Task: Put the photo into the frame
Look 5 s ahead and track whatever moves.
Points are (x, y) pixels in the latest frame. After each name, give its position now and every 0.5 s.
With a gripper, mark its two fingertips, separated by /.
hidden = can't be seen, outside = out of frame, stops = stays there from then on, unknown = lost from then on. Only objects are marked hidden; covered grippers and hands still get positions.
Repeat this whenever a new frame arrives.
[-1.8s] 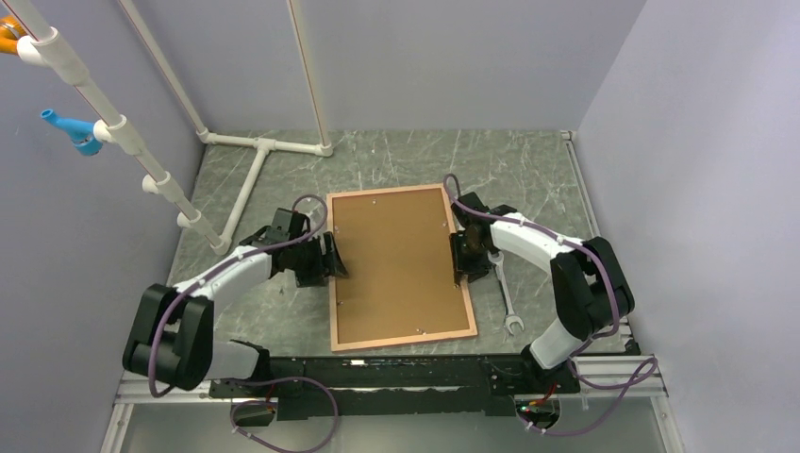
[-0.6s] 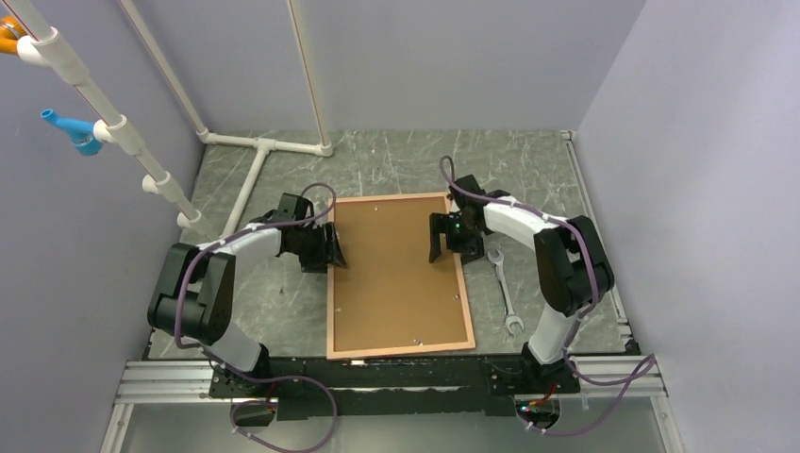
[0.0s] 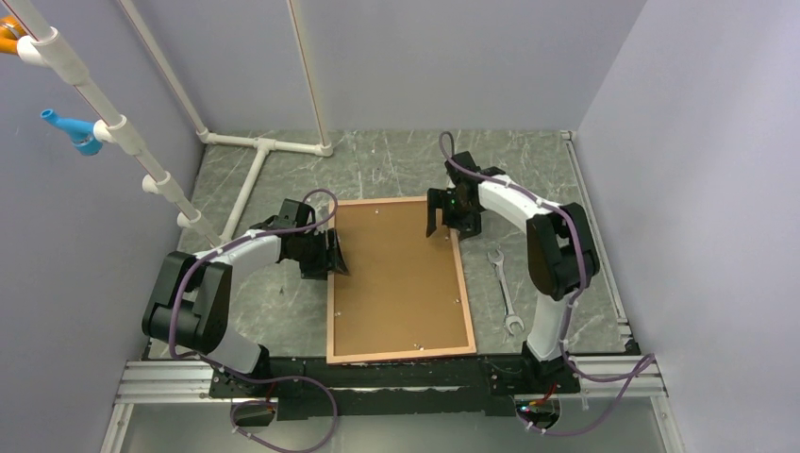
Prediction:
robot's left gripper: (329, 277)/(347, 272) (329, 278)/(347, 273) (328, 277)/(347, 272) (326, 275)/(348, 270) (323, 255)/(347, 246) (320, 241)/(342, 235) (325, 237)/(341, 235) (332, 235)/(335, 235) (320, 240)/(335, 237) (318, 265)/(334, 261) (332, 276)/(333, 275)
robot's right gripper: (429, 235)/(459, 239) (438, 232)/(458, 234) (449, 235)/(455, 236) (450, 238)/(455, 238) (438, 233)/(464, 235) (439, 243)/(465, 247) (438, 244)/(464, 247) (438, 244)/(464, 247) (437, 244)/(465, 247) (439, 247)/(467, 251) (443, 253)/(471, 258)

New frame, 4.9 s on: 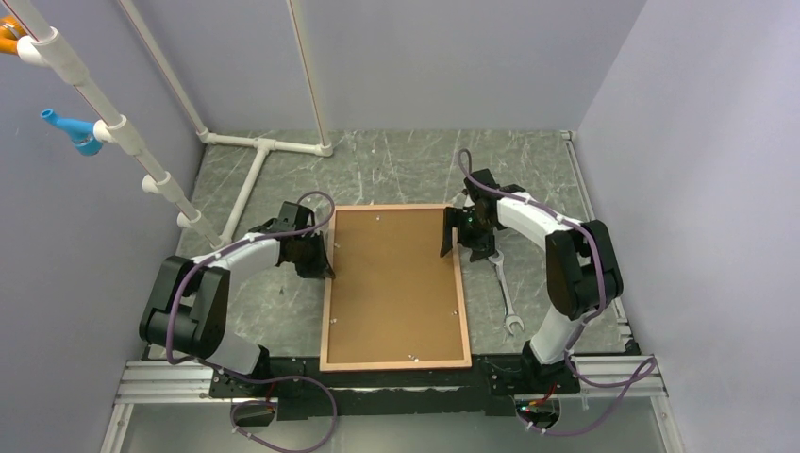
pink wooden picture frame with photo: (394, 287) (397, 277) (380, 245) (378, 241) (377, 242) (370, 248) (366, 276) (385, 264) (388, 264) (393, 266) (394, 269)
robot's left gripper: (332, 276)/(333, 276) (334, 269)/(335, 268) (320, 260)/(322, 258) (312, 259)/(331, 239) (285, 250)/(308, 231) (284, 253)/(309, 236) (284, 256)/(312, 240) (288, 276)/(315, 259) (299, 278)/(322, 263) (303, 295)/(324, 281) (297, 297)/(322, 281)
robot's right gripper: (442, 254)/(470, 259) (448, 242)/(478, 249) (446, 255)/(479, 263) (419, 274)/(450, 283) (411, 289)/(439, 296) (428, 286)/(434, 287) (457, 270)/(458, 270) (469, 265)/(471, 265) (459, 258)/(475, 261) (457, 254)/(478, 259) (453, 253)/(479, 258)

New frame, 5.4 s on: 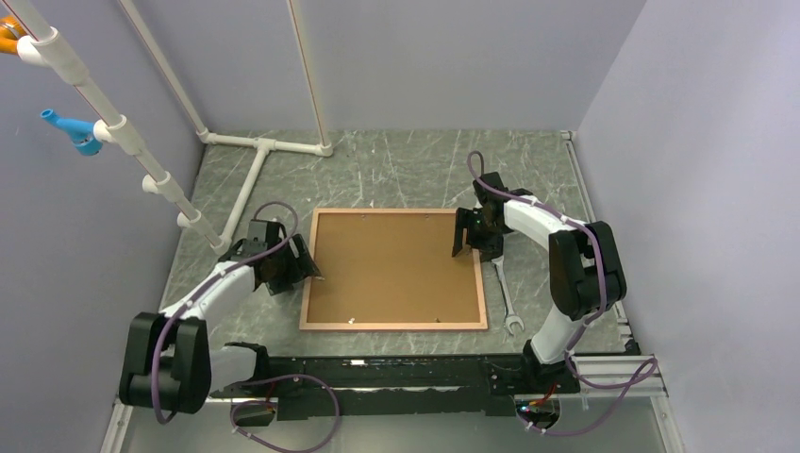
robot's left gripper: (293, 286)/(318, 273) (302, 278)/(324, 270) (305, 277)/(320, 272) (307, 275)/(319, 273) (308, 281)/(314, 281) (299, 293)/(322, 294) (304, 289)/(322, 291) (306, 278)/(324, 279) (304, 274)/(320, 273) (306, 275)/(319, 274) (297, 283)/(310, 282)

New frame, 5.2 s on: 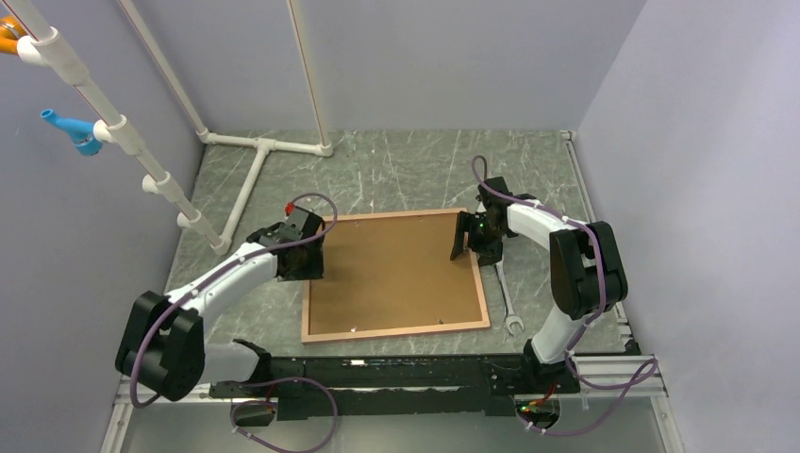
pink wooden picture frame with photo: (391, 274) (391, 274) (391, 274) (391, 274) (391, 275) (391, 275) (391, 275) (391, 275) (391, 267) (389, 246) (388, 237)
robot's left gripper: (295, 278)/(317, 276) (301, 279)/(323, 276) (300, 286)/(322, 282) (299, 288)/(322, 284) (298, 284)/(327, 279) (308, 272)/(337, 270) (311, 256)/(340, 260) (314, 257)/(342, 261) stops
robot's right gripper: (452, 258)/(476, 264) (456, 256)/(481, 262) (459, 246)/(478, 251) (468, 247)/(474, 249) (469, 249)/(475, 250) (464, 263)/(485, 266) (461, 280)/(464, 280) (463, 261)/(479, 263) (473, 278)/(481, 279) (471, 266)/(472, 266) (463, 256)/(483, 260)

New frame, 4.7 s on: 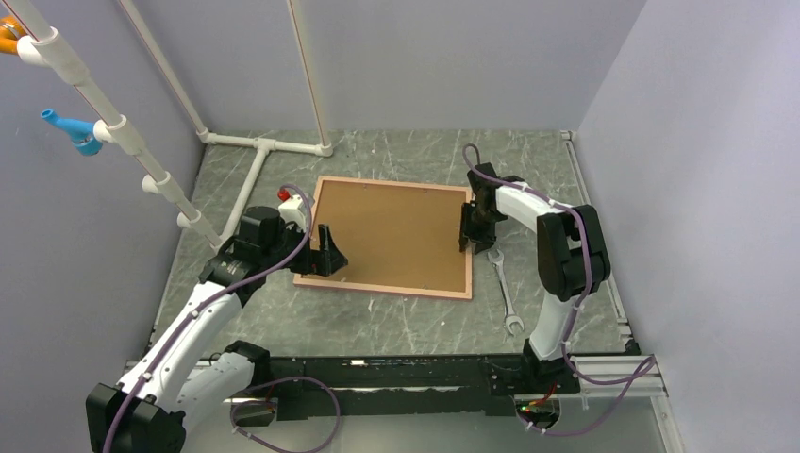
pink wooden picture frame with photo: (389, 237) (388, 237) (385, 231) (382, 224) (382, 224) (379, 221) (377, 218) (363, 217) (358, 218) stops
robot's left gripper: (318, 256)/(346, 260) (323, 258)/(351, 264) (355, 262)/(382, 286) (377, 263)/(397, 297) (376, 253)/(389, 285) (383, 255)/(387, 267) (380, 252)/(382, 259) (363, 243)/(367, 251) (354, 248)/(359, 255) stops
robot's right gripper: (462, 249)/(475, 252) (464, 269)/(482, 273) (466, 272)/(468, 272) (465, 247)/(467, 248) (464, 249)/(466, 250) (464, 247)/(466, 248) (456, 225)/(466, 228) (456, 175)/(488, 164) (447, 229)/(467, 186) (449, 249)/(454, 201) (422, 257)/(417, 223)

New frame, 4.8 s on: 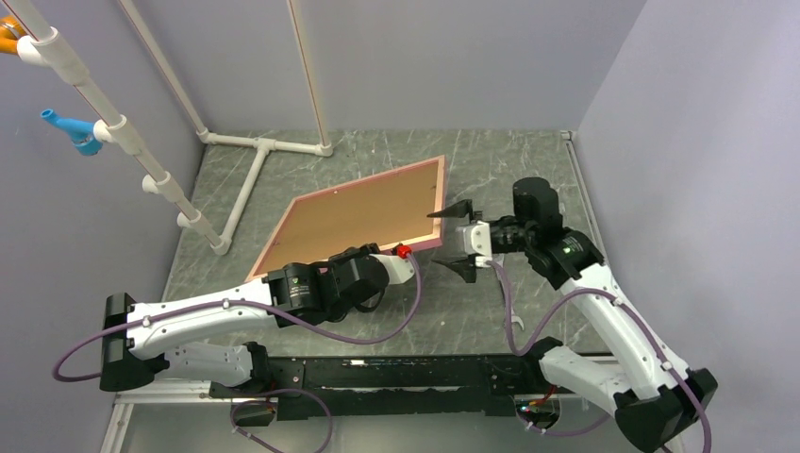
pink wooden picture frame with photo: (356, 219) (353, 223) (341, 226) (337, 232) (351, 244) (366, 256) (375, 263) (378, 264) (378, 264) (381, 261) (388, 255)
robot's left gripper: (353, 250)/(357, 258) (345, 242)/(350, 252) (345, 218)/(376, 253) (337, 212)/(373, 246) (355, 222)/(390, 254) (366, 244)/(398, 257) (327, 269)/(359, 263) (305, 287)/(337, 275) (301, 296)/(331, 280) (311, 289)/(339, 274) (323, 256)/(351, 245)
robot's right gripper: (432, 258)/(427, 217) (414, 242)/(413, 233) (414, 240)/(414, 230) (417, 234)/(418, 224) (435, 221)/(438, 218) (450, 241)/(453, 243) (456, 256)/(463, 264) (461, 242)/(481, 258) (456, 226)/(479, 239) (434, 238)/(457, 245) (443, 255)/(466, 262)

